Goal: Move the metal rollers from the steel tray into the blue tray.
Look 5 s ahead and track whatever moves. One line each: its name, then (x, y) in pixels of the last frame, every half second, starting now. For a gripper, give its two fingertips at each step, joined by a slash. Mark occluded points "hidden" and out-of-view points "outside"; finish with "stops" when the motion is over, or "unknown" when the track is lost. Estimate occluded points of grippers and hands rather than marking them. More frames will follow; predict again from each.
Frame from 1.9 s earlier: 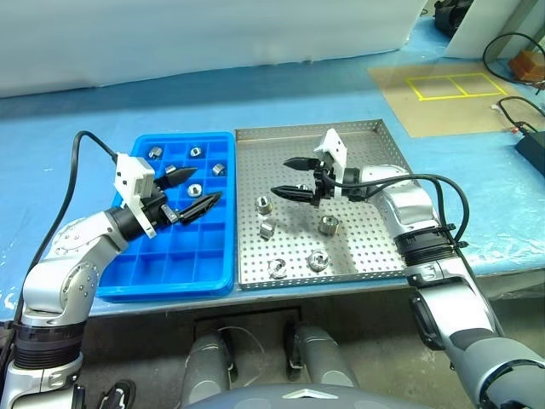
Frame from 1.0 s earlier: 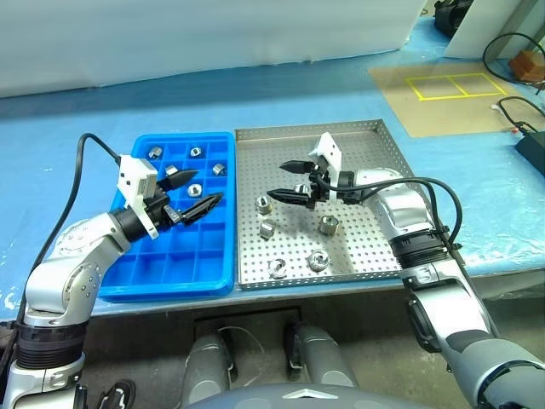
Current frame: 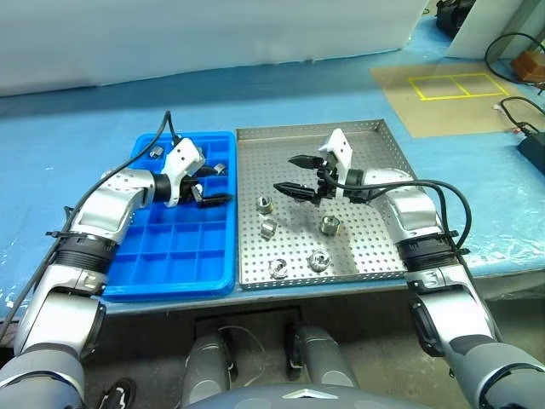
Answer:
metal roller: (265, 204) (248, 206) (232, 209) (223, 211) (206, 208) (172, 200) (128, 211) (116, 226) (134, 232) (141, 237) (133, 243)
metal roller: (268, 229) (254, 232) (239, 243) (230, 260) (228, 266) (229, 264) (244, 260) (264, 257) (267, 256) (267, 256) (263, 257)
metal roller: (302, 192) (285, 191) (267, 192) (257, 192) (255, 192) (257, 191) hidden hidden hidden hidden (297, 192)
metal roller: (330, 225) (314, 222) (297, 219) (289, 218) (287, 218) (289, 218) (307, 220) (332, 226) (335, 226) (336, 226) (331, 225)
metal roller: (319, 260) (307, 257) (293, 255) (286, 254) (284, 254) (286, 253) (301, 256) (323, 260) (325, 261) (326, 261) (321, 260)
metal roller: (278, 268) (268, 270) (255, 272) (248, 272) (247, 272) (248, 271) (262, 269) (281, 267) (284, 267) (284, 266) (280, 266)
left gripper: (218, 171)/(233, 198) (239, 182)/(244, 209) (244, 196)/(242, 225) (234, 203)/(230, 229) (216, 202)/(214, 224) (183, 190)/(181, 212) (138, 199)/(143, 217) (122, 213)/(135, 228) (131, 215)/(151, 231) (146, 166)/(175, 189) (211, 164)/(225, 198)
right gripper: (288, 160)/(273, 186) (302, 169)/(283, 193) (309, 175)/(288, 197) (308, 174)/(286, 196) (300, 172)/(279, 194) (281, 168)/(262, 192) (258, 167)/(242, 193) (246, 170)/(235, 198) (249, 172)/(238, 200) (253, 171)/(241, 200) (282, 159)/(267, 185)

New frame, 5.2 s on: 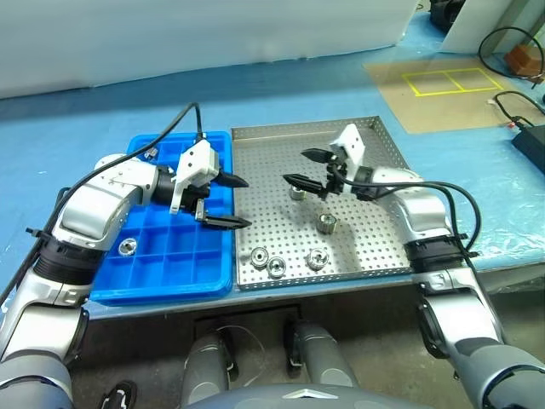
metal roller: (128, 246) hidden hidden hidden (81, 290) (82, 291) (80, 294) (78, 296) hidden (112, 261) hidden
metal roller: (259, 257) (239, 262) (229, 265) (228, 265) (229, 266) (230, 266) (227, 267) (225, 267) (225, 268) (239, 262) (256, 258)
metal roller: (297, 192) (270, 190) (256, 191) hidden (257, 194) (262, 202) (258, 202) (252, 198) (227, 176) (159, 171) (136, 184)
metal roller: (326, 223) (301, 219) (289, 218) (288, 216) (288, 216) (287, 216) (284, 216) (283, 216) (282, 216) (300, 218) (321, 222)
metal roller: (318, 258) (295, 255) (286, 253) (285, 252) (286, 253) (286, 252) (283, 252) (281, 252) (281, 252) (295, 254) (313, 257)
metal roller: (276, 267) (257, 270) (247, 271) (247, 270) (248, 272) (248, 271) (246, 272) (244, 272) (244, 272) (257, 269) (273, 267)
left gripper: (249, 185)/(251, 223) (269, 225)/(254, 260) (249, 236)/(227, 269) (265, 194)/(258, 225) (243, 165)/(261, 184) (262, 175)/(277, 197) (263, 187)/(277, 210) (259, 191)/(269, 208) (236, 169)/(245, 184) (159, 162)/(180, 172) (129, 174)/(156, 181)
right gripper: (301, 153)/(283, 176) (316, 167)/(294, 188) (317, 171)/(294, 192) (315, 173)/(292, 195) (312, 175)/(289, 196) (311, 175)/(289, 197) (311, 175)/(289, 198) (310, 174)/(288, 197) (299, 171)/(278, 195) (269, 170)/(253, 198) (255, 172)/(243, 203)

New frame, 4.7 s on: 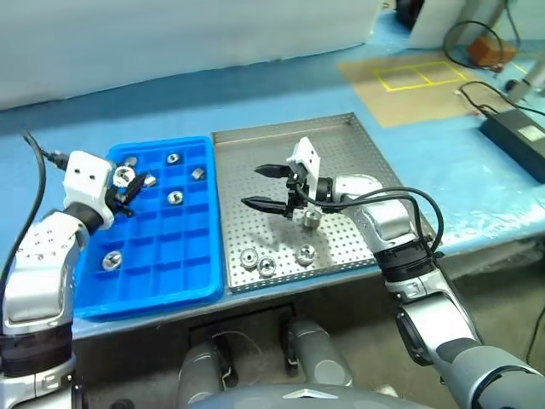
metal roller: (112, 261) hidden hidden (141, 239) hidden (81, 291) (73, 301) (70, 306) (72, 306) (71, 306) hidden
metal roller: (249, 258) (261, 257) (269, 256) (268, 257) (255, 259) (227, 265) (223, 268) (221, 269) (222, 269) (222, 269) (236, 263)
metal roller: (123, 176) (144, 189) (162, 201) (171, 208) hidden (109, 245) (101, 253) (98, 258) (99, 257) (98, 258) hidden
metal roller: (312, 219) (327, 223) (336, 226) (336, 226) (321, 222) (286, 216) (280, 216) (277, 215) (276, 215) (272, 186) (223, 180)
metal roller: (306, 255) (318, 259) (326, 261) (326, 260) (313, 257) (284, 251) (279, 251) (277, 251) (278, 251) (277, 251) (292, 251)
metal roller: (267, 267) (278, 267) (285, 267) (285, 267) (273, 268) (246, 270) (242, 272) (240, 273) (241, 273) (241, 273) (255, 269)
left gripper: (118, 167)/(146, 174) (137, 179)/(163, 186) (151, 186)/(181, 192) (185, 170)/(218, 181) (255, 152)/(278, 176) (307, 170)/(322, 195) (292, 189)/(303, 216) (283, 201)/(293, 228) (280, 204)/(290, 226) (277, 178)/(285, 194) (227, 172)/(240, 184)
right gripper: (254, 170)/(241, 200) (256, 174)/(245, 205) (258, 176)/(247, 208) (272, 166)/(258, 197) (307, 154)/(287, 179) (332, 159)/(307, 181) (331, 162)/(306, 184) (329, 164)/(303, 185) (326, 164)/(301, 186) (317, 164)/(293, 187) (264, 160)/(247, 190)

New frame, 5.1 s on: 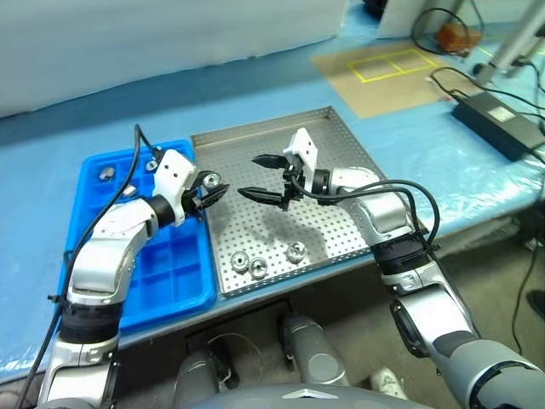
metal roller: (240, 262) (278, 256) (284, 257) (288, 257) (286, 257) (279, 257) (267, 256) (262, 256) (262, 258) (262, 262) (259, 262)
metal roller: hidden (184, 204) (191, 202) (196, 200) (193, 201) (185, 203) hidden (160, 214) stops
metal roller: (211, 181) (176, 213) (168, 236) (165, 254) (177, 254) (171, 256) (158, 264) (152, 269) stops
metal roller: (296, 251) (337, 262) (342, 266) (346, 268) (344, 268) (338, 264) (325, 259) (320, 257) (320, 258) (320, 262) (305, 254)
metal roller: (258, 268) (295, 267) (299, 269) (304, 270) (302, 270) (295, 268) (284, 266) (279, 265) (279, 268) (279, 272) (276, 272)
left gripper: (215, 173)/(229, 185) (174, 204)/(192, 214) (162, 228)/(186, 235) (151, 244)/(182, 250) (161, 226)/(195, 242) (199, 191)/(225, 215) (227, 198)/(244, 227) (236, 209)/(251, 239) (240, 214)/(252, 246) (239, 217)/(250, 250) (233, 212)/(245, 244)
right gripper: (252, 159)/(237, 190) (220, 167)/(215, 203) (211, 177)/(209, 214) (209, 181)/(207, 219) (214, 179)/(212, 215) (239, 168)/(235, 202) (304, 178)/(300, 210) (314, 212)/(327, 248) (309, 236)/(326, 270) (300, 250)/(317, 277) (289, 250)/(299, 271)

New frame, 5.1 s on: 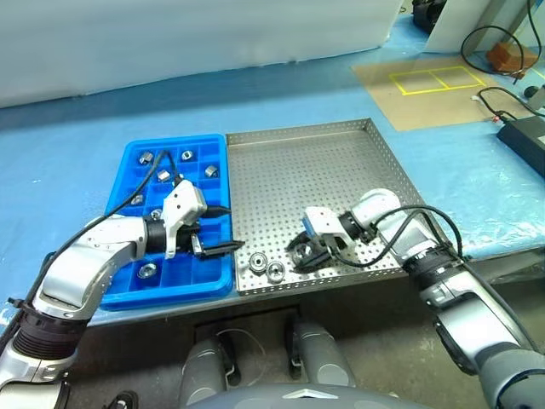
metal roller: (258, 262) (271, 262) (279, 262) (276, 262) (278, 262) (273, 262) (266, 262) (267, 262) (256, 262) (259, 251) (263, 240)
metal roller: (157, 216) (175, 208) (187, 202) (182, 203) (185, 203) (181, 205) (171, 209) (175, 208) (175, 208) hidden hidden
metal roller: (147, 271) (163, 260) (173, 253) (169, 255) (170, 254) (165, 258) (155, 263) stops
metal roller: (301, 252) (240, 219) (213, 196) (228, 199) (234, 207) (232, 207) (223, 208) stops
metal roller: (275, 272) (288, 273) (296, 273) (292, 273) (294, 273) (290, 273) (283, 273) (284, 273) (276, 265) (277, 251) (281, 237)
left gripper: (232, 210)/(244, 243) (170, 192)/(196, 217) (139, 179)/(172, 200) (156, 186)/(186, 205) (163, 187)/(193, 206) (195, 183)/(219, 206) (200, 187)/(227, 207) (197, 191)/(219, 214) (197, 191)/(218, 214) (198, 186)/(221, 210) (203, 180)/(226, 205)
right gripper: (286, 249)/(295, 269) (225, 213)/(230, 235) (201, 188)/(203, 209) (218, 191)/(219, 211) (221, 190)/(224, 216) (292, 212)/(306, 240) (292, 250)/(308, 279) (278, 257)/(295, 284) (265, 249)/(280, 277) (267, 238)/(278, 263) (272, 226)/(279, 250)

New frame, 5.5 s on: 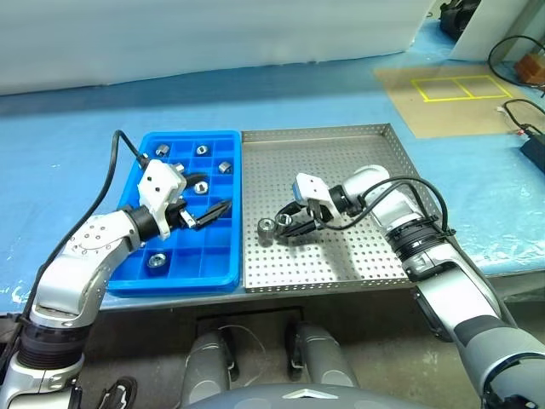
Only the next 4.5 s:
metal roller: (267, 228) (254, 211) (247, 201) (243, 204) (238, 204) (238, 206) (241, 204) (244, 188) (240, 171) (243, 169)
metal roller: (284, 223) (272, 210) (265, 202) (261, 204) (257, 204) (258, 206) (261, 204) (263, 191) (259, 196) (270, 209)
left gripper: (207, 175)/(232, 201) (215, 174)/(237, 205) (216, 173)/(237, 208) (229, 191)/(247, 216) (234, 194)/(252, 216) (236, 195)/(251, 217) (243, 198)/(253, 214) (244, 182)/(259, 195) (236, 166)/(254, 177) (238, 165)/(256, 176)
right gripper: (276, 215)/(280, 236) (266, 201)/(266, 222) (260, 194)/(258, 213) (257, 194)/(255, 215) (253, 194)/(251, 216) (254, 197)/(252, 219) (255, 194)/(254, 216) (259, 181)/(255, 203) (253, 186)/(254, 208) (265, 201)/(263, 222)

